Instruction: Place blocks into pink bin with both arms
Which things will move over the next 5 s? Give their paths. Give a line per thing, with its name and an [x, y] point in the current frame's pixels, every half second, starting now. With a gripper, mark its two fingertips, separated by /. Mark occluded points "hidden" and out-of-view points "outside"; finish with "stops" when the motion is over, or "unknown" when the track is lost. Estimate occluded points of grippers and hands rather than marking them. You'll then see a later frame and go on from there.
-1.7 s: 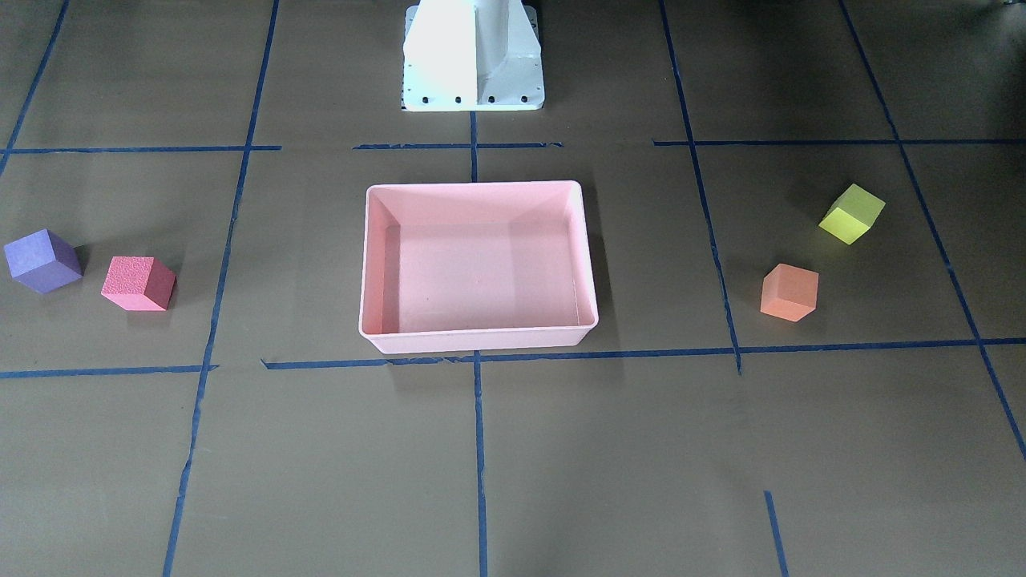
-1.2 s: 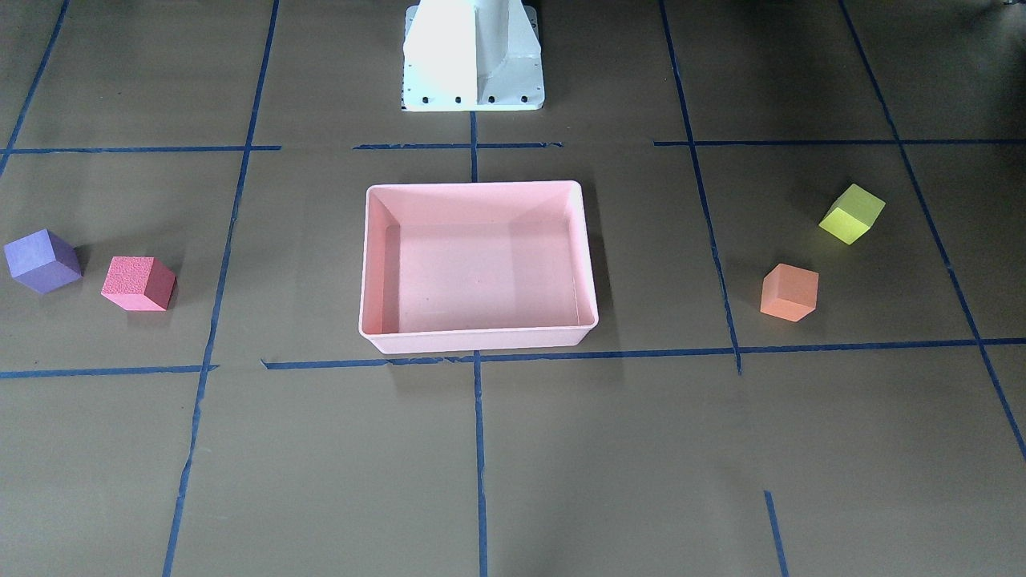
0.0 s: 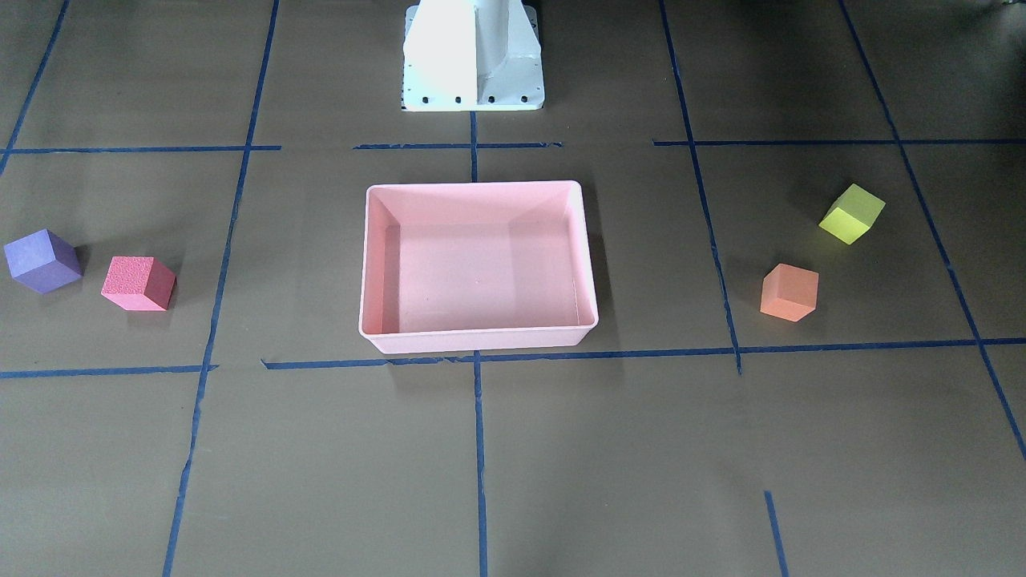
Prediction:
purple block: [43, 261] [43, 261] [43, 261] [43, 261] [43, 261] [47, 256] [54, 249] [98, 235] [217, 209] [323, 196] [401, 205]
robot's left gripper: outside outside outside outside outside outside outside outside outside [1015, 184]/[961, 162] [957, 198]/[907, 170]
robot's right gripper: outside outside outside [19, 216]/outside [52, 231]/outside [67, 245]/[14, 269] [73, 253]/[34, 271] [98, 219]/[57, 241] [217, 194]/[179, 213] [362, 181]/[323, 191] [424, 199]/[386, 203]

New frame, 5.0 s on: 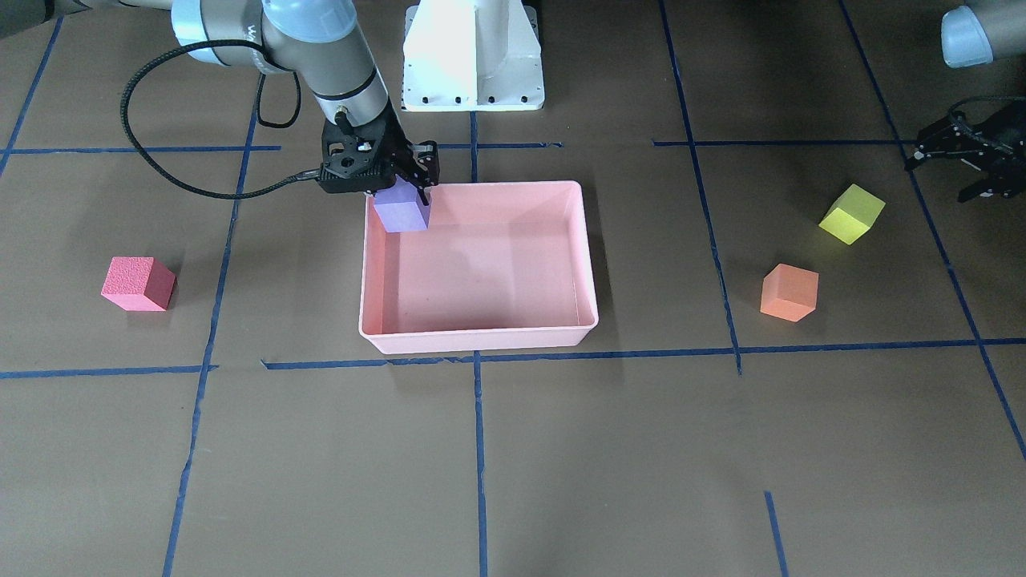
purple block: [401, 205] [402, 228] [402, 252] stops
yellow block: [851, 213] [851, 213] [851, 213] [854, 218] [841, 221] [828, 225] [756, 218] [655, 205] [553, 192] [534, 212] [516, 232]
robot's left gripper: [957, 198]/[907, 170] [922, 207]/[872, 180] [899, 221]/[848, 196] [881, 228]/[832, 203] [867, 228]/[825, 205] [845, 232]/[816, 216] [802, 232]/[772, 218] [676, 198]/[641, 188] [564, 193]/[528, 189] [538, 226]/[504, 223] [541, 220]/[492, 216]
robot's right gripper: [424, 199]/[386, 203] [442, 207]/[385, 208] [444, 206]/[386, 207] [442, 206]/[385, 207] [443, 204]/[385, 206] [405, 191]/[346, 193] [344, 179]/[285, 180] [307, 188]/[247, 186] [253, 198]/[192, 194] [202, 211]/[136, 208] [158, 262]/[92, 263]

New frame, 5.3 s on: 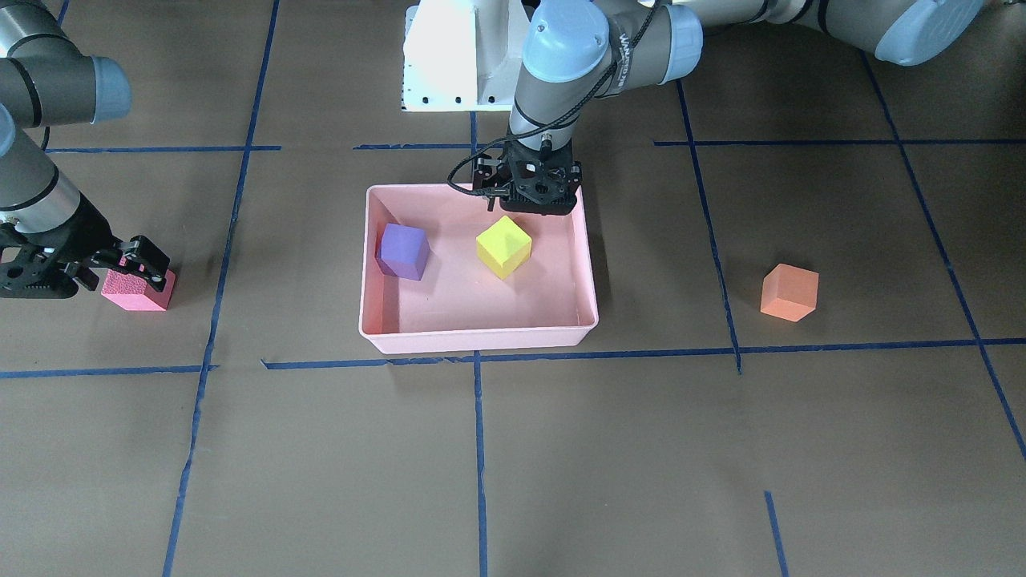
pinkish-red block: [138, 284] [138, 284] [138, 284] [138, 284] [176, 266] [252, 270] [346, 286] [441, 301] [446, 306] stops
robot's left gripper: [539, 215]/[489, 211] [537, 212]/[488, 208] [535, 199]/[485, 193] [558, 169]/[506, 159] [615, 156]/[564, 146] [718, 163]/[671, 155] [799, 178]/[751, 171] [817, 191]/[769, 183] [828, 218]/[780, 204] [823, 268]/[776, 252] [823, 294]/[768, 278]
robot's right gripper: [161, 285]/[99, 285] [156, 288]/[96, 285] [158, 287]/[98, 284] [179, 281]/[123, 280] [200, 267]/[161, 270] [319, 229]/[281, 235] [436, 244]/[400, 245] [461, 270]/[415, 268] [440, 262]/[383, 261] [313, 229]/[257, 233] [251, 208]/[196, 213]

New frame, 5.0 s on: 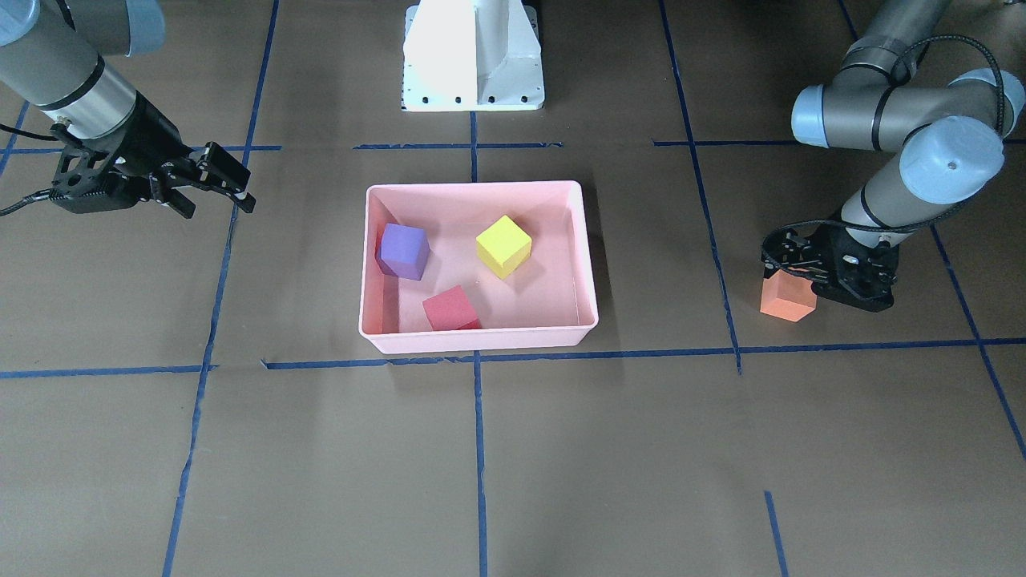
orange block: [789, 292] [789, 292] [764, 285] [727, 276] [683, 273] [626, 286] [569, 299] [549, 304] stops
robot's left gripper: [823, 294]/[768, 278] [823, 296]/[768, 281] [802, 304]/[750, 290] [767, 298]/[734, 286] [656, 265]/[620, 255] [570, 272]/[534, 264] [566, 283]/[519, 272] [640, 263]/[581, 248] [788, 235]/[730, 224] [988, 226]/[919, 214] outside
robot's right gripper: [251, 208]/[196, 213] [249, 206]/[194, 211] [249, 207]/[193, 212] [249, 206]/[194, 211] [243, 207]/[187, 212] [223, 209]/[167, 214] [218, 210]/[162, 215] [184, 216]/[125, 222] [87, 225]/[22, 232] outside outside

